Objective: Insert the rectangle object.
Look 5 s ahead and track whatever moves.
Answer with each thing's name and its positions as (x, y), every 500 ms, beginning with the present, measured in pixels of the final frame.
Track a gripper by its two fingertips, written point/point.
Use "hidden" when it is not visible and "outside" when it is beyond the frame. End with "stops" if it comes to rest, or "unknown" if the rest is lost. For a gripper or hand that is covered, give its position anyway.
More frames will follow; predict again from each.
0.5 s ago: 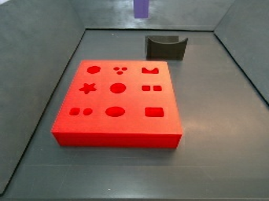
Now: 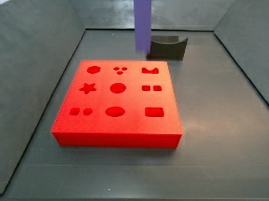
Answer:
purple rectangular peg: (142, 22) (145, 35) (147, 48) (149, 61) (153, 69) (156, 77) (159, 83) (159, 88) (160, 92) (157, 94) (158, 106)
white robot gripper: outside outside outside (156, 60)/(145, 54) (157, 69)/(150, 61) (159, 77)/(155, 69) (160, 84)/(158, 75) (161, 88)/(159, 78) (161, 91)/(160, 82) (158, 93)/(157, 84) (159, 106)/(158, 97)

